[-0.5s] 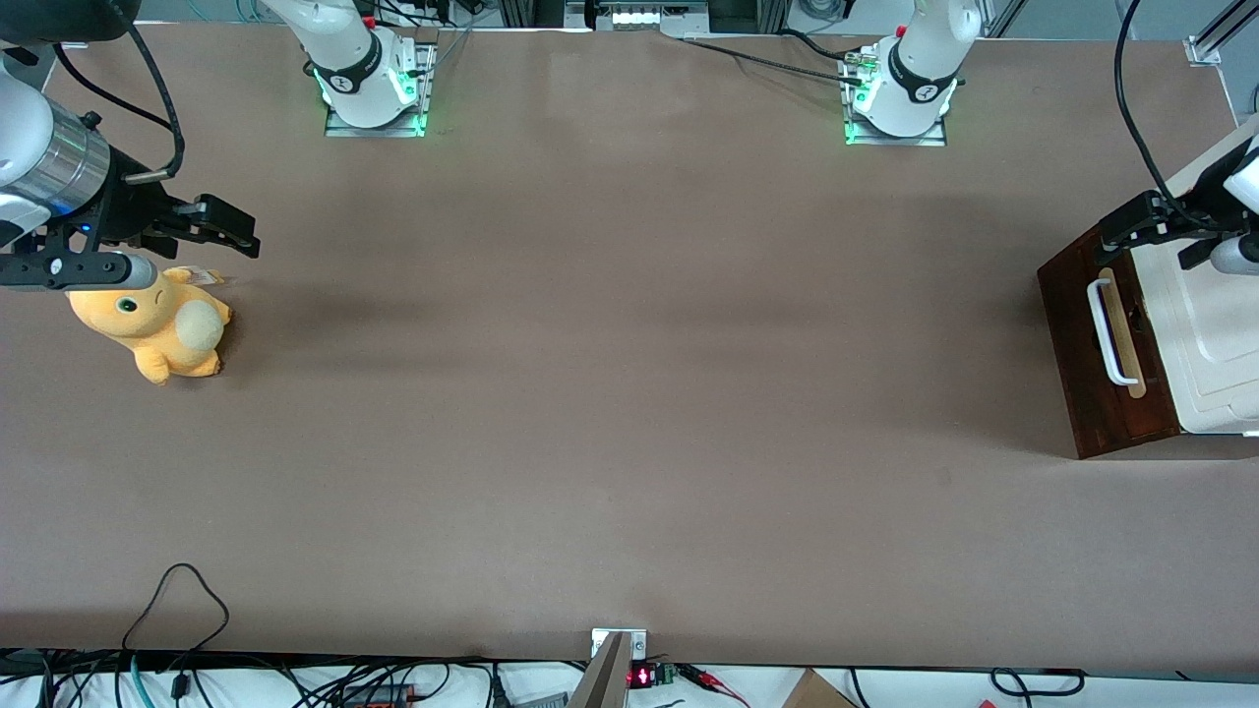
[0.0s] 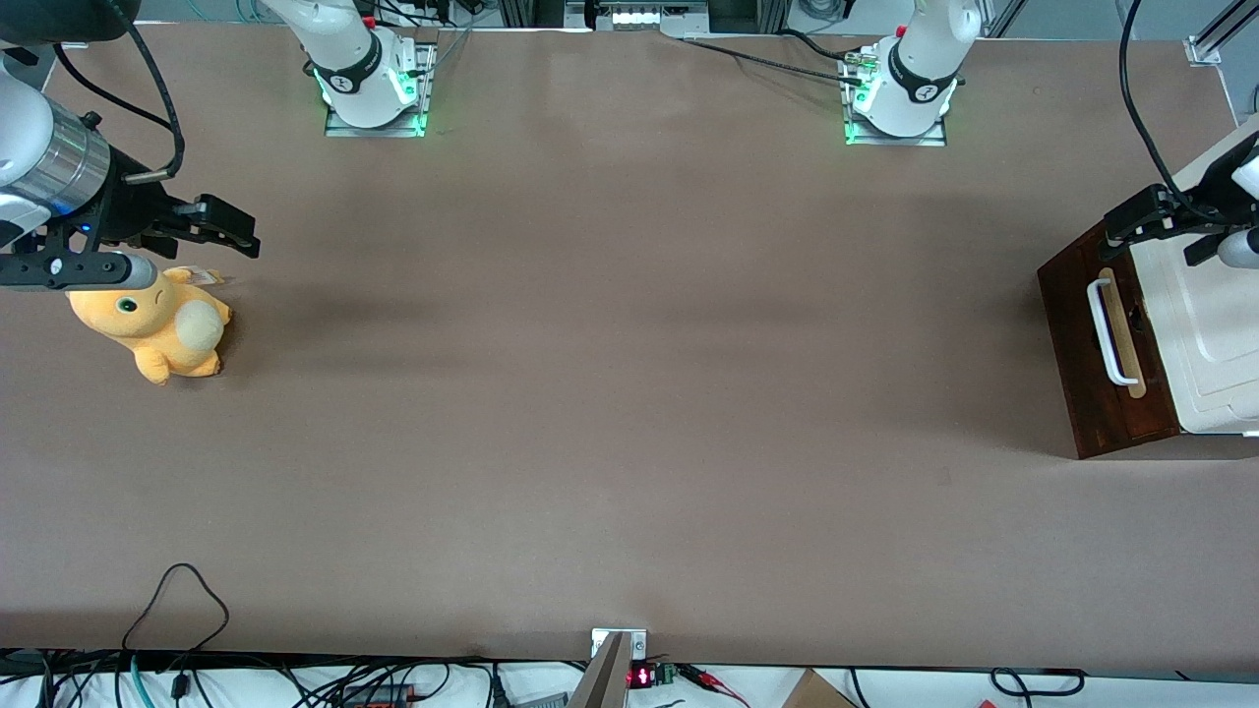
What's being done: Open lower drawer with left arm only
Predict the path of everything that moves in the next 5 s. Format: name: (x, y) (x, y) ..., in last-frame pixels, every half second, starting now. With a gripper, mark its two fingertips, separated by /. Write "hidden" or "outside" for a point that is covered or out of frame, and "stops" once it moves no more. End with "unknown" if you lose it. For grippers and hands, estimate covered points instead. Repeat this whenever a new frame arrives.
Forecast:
gripper: (1103, 253)/(1185, 259) (1095, 252)/(1177, 258) (1086, 251)/(1165, 257) (1069, 252)/(1161, 249) (1045, 273)/(1125, 257) (1042, 289)/(1100, 273) (1069, 314)/(1120, 302) (1082, 322)/(1124, 313) (1093, 325)/(1129, 318) (1100, 325)/(1125, 321) (1104, 326)/(1127, 322)

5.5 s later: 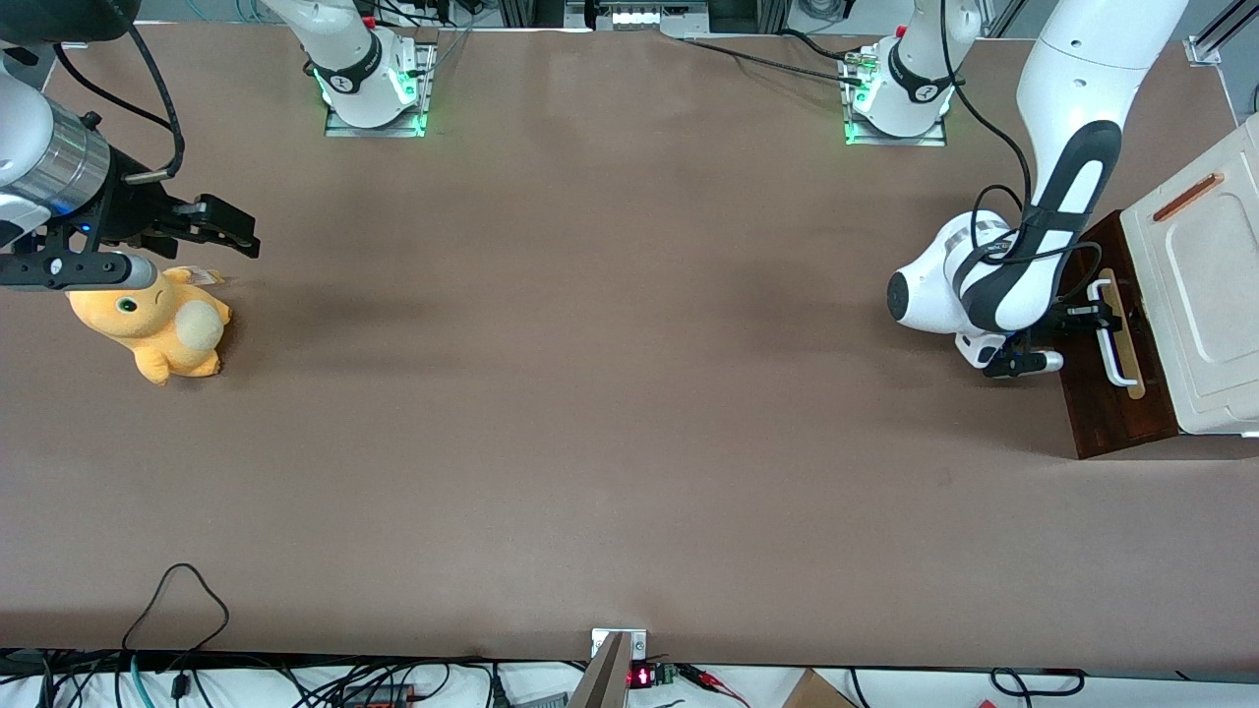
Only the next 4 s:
wooden drawer with white handle: (1192, 330) (1179, 332) (1113, 334) (1096, 334) stops
gripper: (1111, 327)/(1122, 324) (1100, 330)/(1111, 327) (1030, 335)/(1040, 332) (1007, 337)/(1026, 334) (973, 336)/(1028, 326) (960, 319)/(1037, 307) (1021, 272)/(1102, 267) (1063, 258)/(1143, 263) unknown

